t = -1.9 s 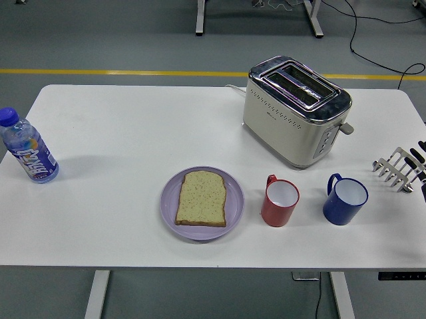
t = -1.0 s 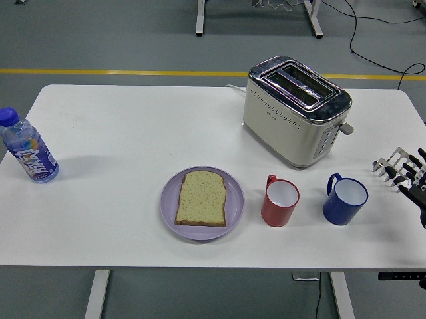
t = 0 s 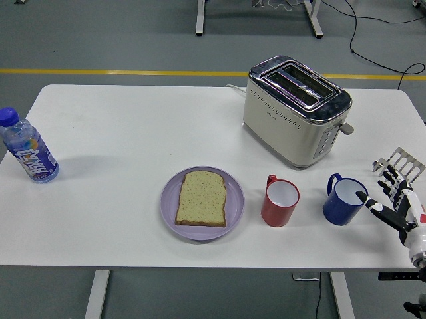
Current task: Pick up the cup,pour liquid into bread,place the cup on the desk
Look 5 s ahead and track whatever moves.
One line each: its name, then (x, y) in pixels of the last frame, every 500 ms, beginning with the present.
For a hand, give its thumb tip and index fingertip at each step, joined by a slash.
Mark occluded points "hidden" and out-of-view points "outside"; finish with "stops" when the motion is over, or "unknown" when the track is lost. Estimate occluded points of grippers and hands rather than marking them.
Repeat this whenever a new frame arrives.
right robot hand: (357, 193)/(389, 167) (351, 202)/(381, 173) (345, 208)/(373, 176) (342, 209)/(372, 177) (336, 209)/(365, 177) (330, 208)/(358, 175) (327, 206)/(356, 173) (325, 203)/(355, 170) (325, 203)/(355, 170) (325, 202)/(356, 170) (326, 201)/(351, 173)

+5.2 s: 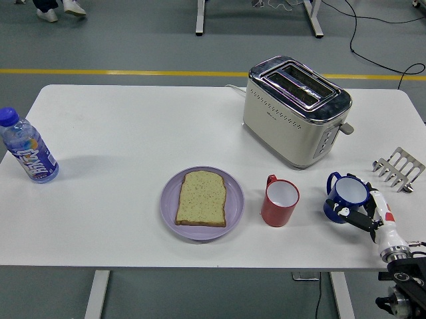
blue mug: (345, 199) (347, 198) (349, 197) (352, 194) (359, 184) (362, 167) (355, 145) (325, 136) (289, 132) (265, 126) (247, 123)
right robot hand: (327, 201)/(348, 175) (329, 199)/(350, 177) (332, 196)/(353, 179) (336, 192)/(357, 176) (342, 181)/(364, 167) (344, 166)/(368, 150) (334, 146)/(361, 126) (304, 140)/(331, 114) (269, 139)/(295, 109) (246, 134)/(270, 101) (229, 133)/(251, 99)

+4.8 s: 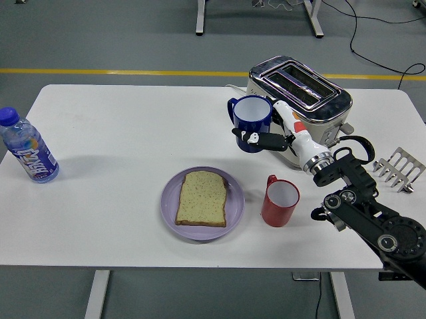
blue mug: (252, 123) (240, 122) (232, 120) (226, 119) (227, 118) (232, 115) (225, 121) (221, 123) stops
right robot hand: (233, 131)/(257, 98) (223, 137)/(242, 100) (215, 139)/(229, 99) (211, 140)/(218, 98) (214, 139)/(212, 97) (222, 137)/(214, 98) (223, 141)/(204, 105) (223, 143)/(199, 108) stops

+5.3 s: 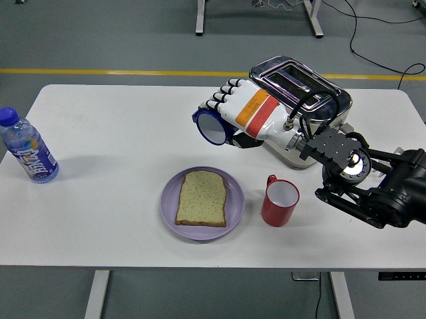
blue mug: (222, 122) (225, 121) (228, 114) (228, 112) (227, 112) (226, 118) (224, 121) (221, 123) (223, 120) (232, 115) (250, 109)
right robot hand: (225, 142)/(199, 107) (225, 141)/(203, 104) (223, 136)/(207, 97) (220, 134)/(208, 93) (216, 135)/(209, 92) (214, 141)/(214, 95) (212, 144)/(215, 97) (208, 142)/(217, 96) (209, 132)/(224, 89) (216, 121)/(236, 85) (233, 112)/(256, 80)

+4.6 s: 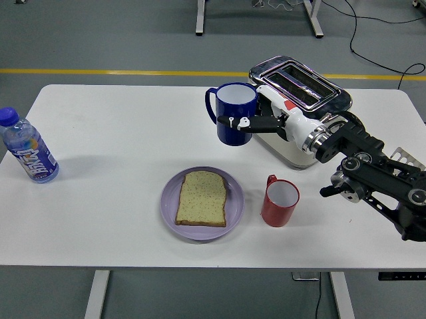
blue mug: (234, 114) (254, 107) (277, 100) (305, 93) (337, 93) (364, 99) (386, 109) (403, 121) (410, 133) (407, 144) (395, 156)
right robot hand: (218, 119)/(238, 84) (237, 110)/(261, 79) (258, 99)/(285, 73) (287, 90)/(315, 68) (317, 90)/(347, 71) (344, 95)/(374, 79) (368, 105)/(398, 90) (384, 116)/(414, 102) (391, 129)/(421, 115) (389, 142)/(417, 127) (375, 155)/(405, 139)

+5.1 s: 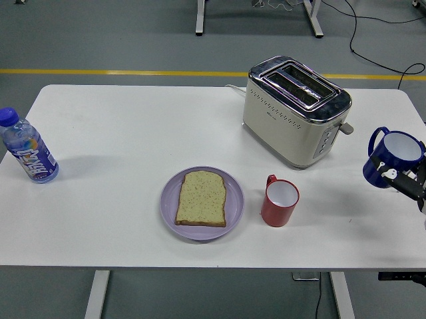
blue mug: (393, 158) (380, 163) (370, 171) (362, 177) (357, 181) (354, 183) (352, 184) (349, 188) (347, 192) (352, 191) (349, 195)
right robot hand: (372, 158)/(403, 142) (359, 165)/(389, 146) (349, 172)/(379, 152) (341, 178)/(371, 158) (337, 184)/(366, 162) (334, 186)/(362, 164) (333, 186)/(360, 166) (330, 190)/(357, 170) (328, 194)/(355, 173) (334, 191)/(360, 174) (331, 195)/(356, 177)

